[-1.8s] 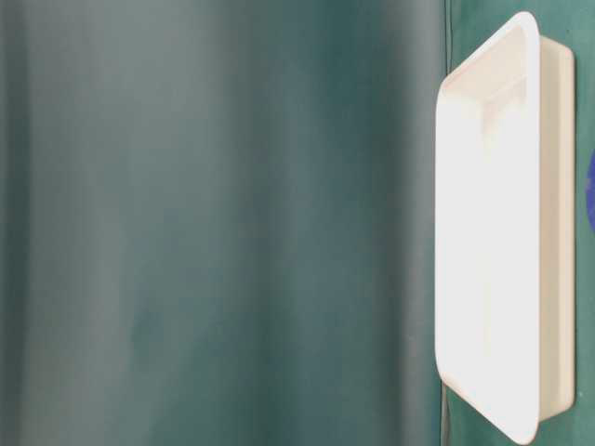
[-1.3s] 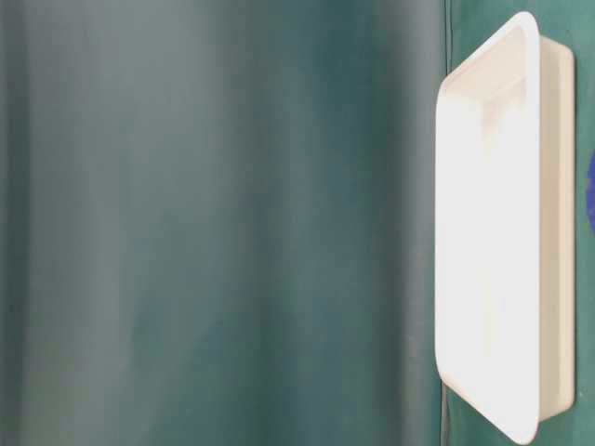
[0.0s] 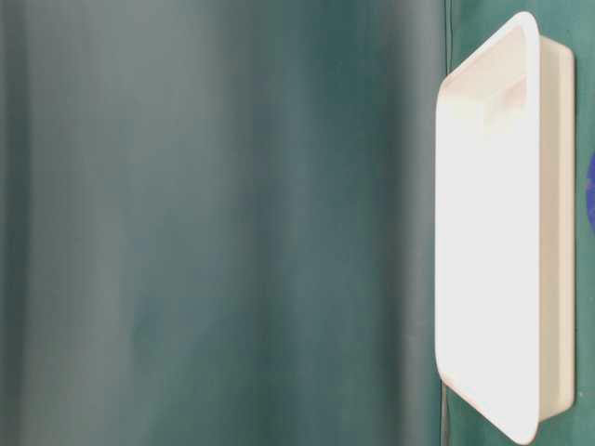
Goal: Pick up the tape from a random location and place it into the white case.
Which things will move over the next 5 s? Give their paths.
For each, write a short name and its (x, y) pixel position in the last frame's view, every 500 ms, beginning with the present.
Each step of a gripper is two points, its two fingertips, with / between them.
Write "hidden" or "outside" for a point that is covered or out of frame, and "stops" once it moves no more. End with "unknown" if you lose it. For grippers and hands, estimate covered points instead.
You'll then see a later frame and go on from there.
left gripper: outside (128, 428)/(141, 430) (106, 296)/(131, 296) (113, 206)/(139, 207) (163, 177)/(170, 181) (223, 155)/(213, 163) (302, 161)/(285, 176) (305, 161)/(288, 176) (305, 160)/(288, 175) (336, 159)/(316, 175) (501, 162)/(469, 176)

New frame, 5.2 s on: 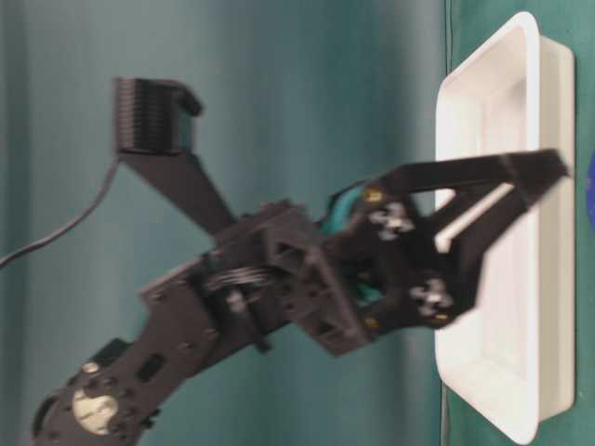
blue tape roll: (593, 193) (593, 193) (593, 193) (593, 193) hidden (593, 193) (492, 197) (326, 212) (186, 228) (173, 230) (186, 233)
left gripper: (564, 164)/(528, 177) outside outside outside outside outside (508, 186)/(493, 192) (349, 202)/(338, 208) (195, 221)/(194, 226) (179, 224)/(181, 229) (192, 224)/(193, 229)

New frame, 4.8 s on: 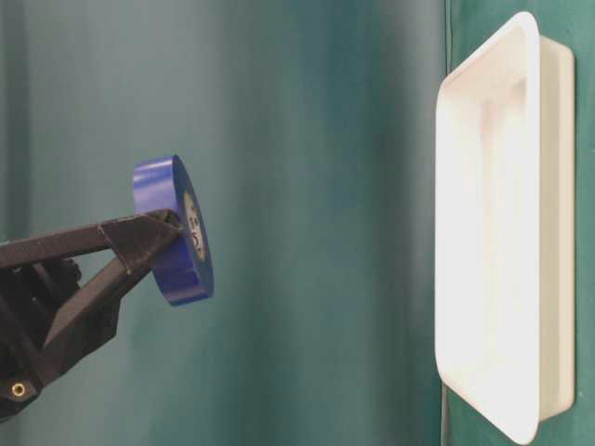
blue tape roll: (174, 230) (208, 237) (239, 242) (255, 241) (255, 241) (254, 241) (263, 243) (333, 237) (403, 230) (445, 228) (487, 227)
left gripper: (179, 224)/(181, 229) (215, 225)/(214, 230) (247, 225)/(244, 231) (266, 222)/(262, 228) (265, 222)/(261, 228) (264, 222)/(261, 228) (274, 225)/(270, 230) (348, 219)/(342, 224) (420, 211)/(410, 217) (459, 208)/(446, 215) (498, 205)/(482, 213)

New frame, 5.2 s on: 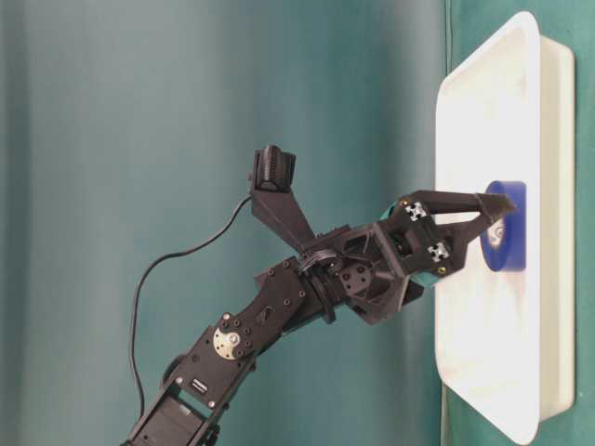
left gripper: (514, 203)/(497, 213) (466, 212)/(453, 219) (391, 253)/(385, 260) (317, 294)/(317, 301) (242, 334)/(249, 342) outside outside outside outside outside outside

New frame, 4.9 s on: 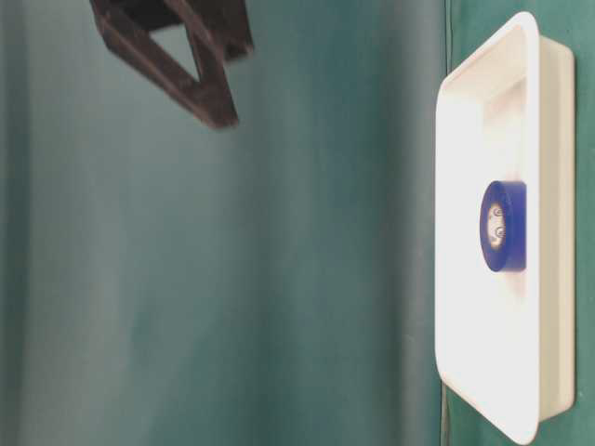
right gripper: (242, 53)/(226, 124) (293, 77)/(277, 144) (459, 83)/(412, 147) (468, 82)/(418, 146) (473, 82)/(421, 145) (489, 81)/(434, 145) (561, 77)/(507, 144) (593, 74)/(593, 147) outside outside outside

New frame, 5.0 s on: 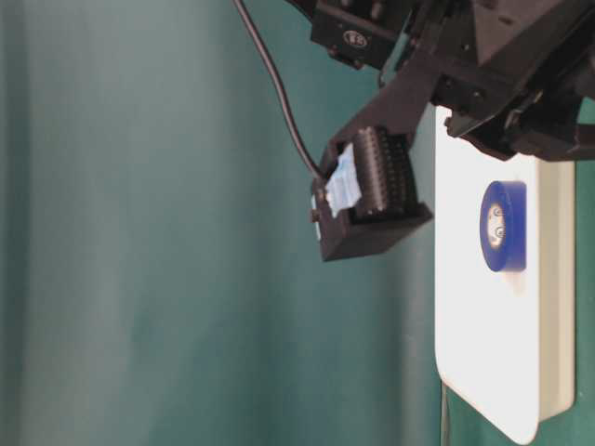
red tape roll: hidden hidden hidden hidden (357, 46) (357, 47) (357, 47) (351, 65) (341, 89) (323, 117) (312, 125)
right gripper: outside outside outside outside (355, 61)/(344, 95) (355, 62)/(344, 95) (355, 62)/(344, 95) (352, 81)/(340, 108) (345, 104)/(334, 123) (328, 125)/(319, 133) (318, 130)/(310, 132)

